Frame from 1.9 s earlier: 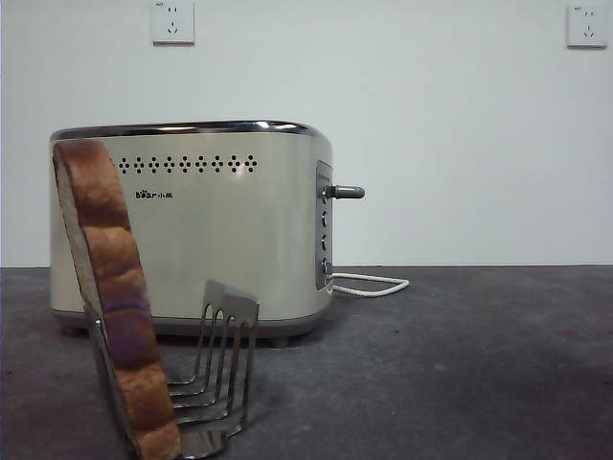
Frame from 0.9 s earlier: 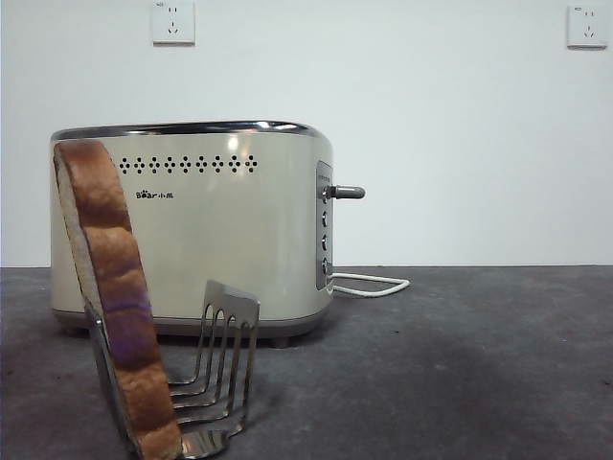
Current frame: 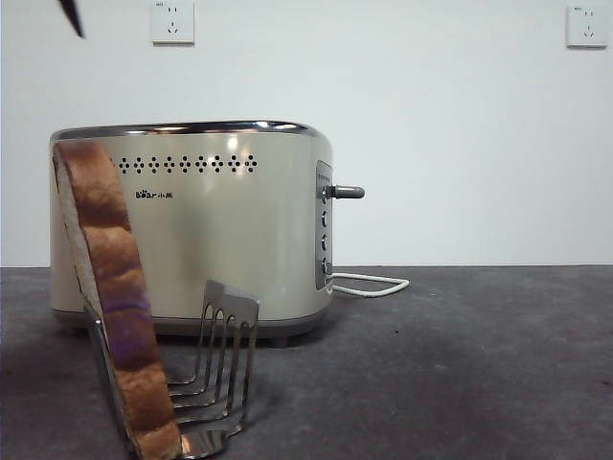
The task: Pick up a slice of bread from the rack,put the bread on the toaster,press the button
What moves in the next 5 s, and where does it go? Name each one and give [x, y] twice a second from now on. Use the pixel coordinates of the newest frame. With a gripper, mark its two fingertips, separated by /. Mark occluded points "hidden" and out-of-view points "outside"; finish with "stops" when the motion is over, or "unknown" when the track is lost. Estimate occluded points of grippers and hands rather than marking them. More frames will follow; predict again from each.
slice of bread: [117, 299] [117, 299] [117, 299] [117, 299] [121, 298] [125, 297] [129, 273] [163, 188] [126, 34] [126, 9] [111, 4]
left gripper: [0, 91]/[82, 37] [0, 137]/[113, 94] [0, 184]/[146, 150] [15, 205]/[142, 173] [64, 198]/[116, 178] [81, 188]/[107, 176] [81, 160]/[102, 151] [99, 89]/[114, 78] outside outside outside

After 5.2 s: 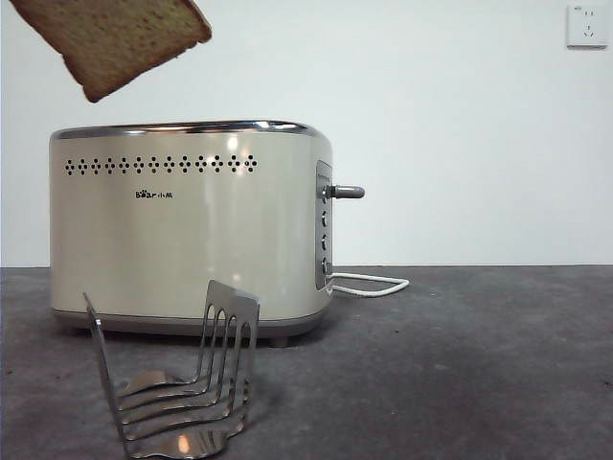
slice of bread: [102, 6] [126, 11] [143, 41] [151, 61] [161, 71] [166, 79] [175, 72] [195, 76] [189, 123] stops
left gripper: outside outside outside outside [154, 20]/[159, 10] [168, 34]/[175, 23] [177, 29]/[184, 19] [180, 37]/[200, 19] [181, 41]/[209, 13] outside outside

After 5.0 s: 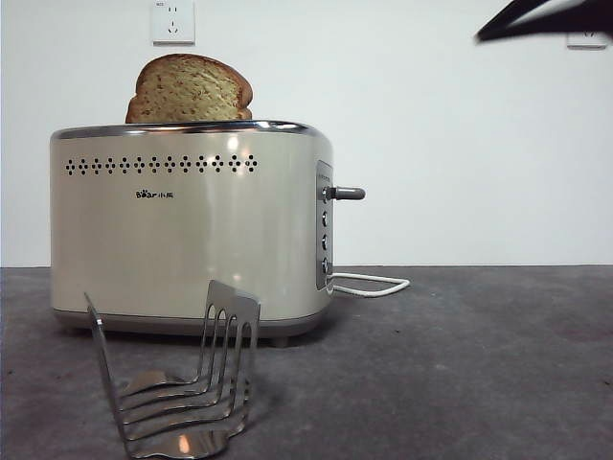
slice of bread: [189, 123] [189, 123] [189, 123] [188, 148] [187, 179] [185, 180] [182, 172] [178, 160] stops
gray toaster lever: [347, 194] [347, 194] [347, 194] [347, 219] [347, 251] [347, 252] [347, 232] [347, 205] stops
right gripper: [475, 36]/[477, 41] [372, 89]/[375, 94] [346, 157]/[349, 162] [343, 206]/[346, 211] [341, 240]/[344, 244] [338, 241]/[341, 245] [343, 221]/[347, 225] [369, 71]/[373, 76] outside outside outside

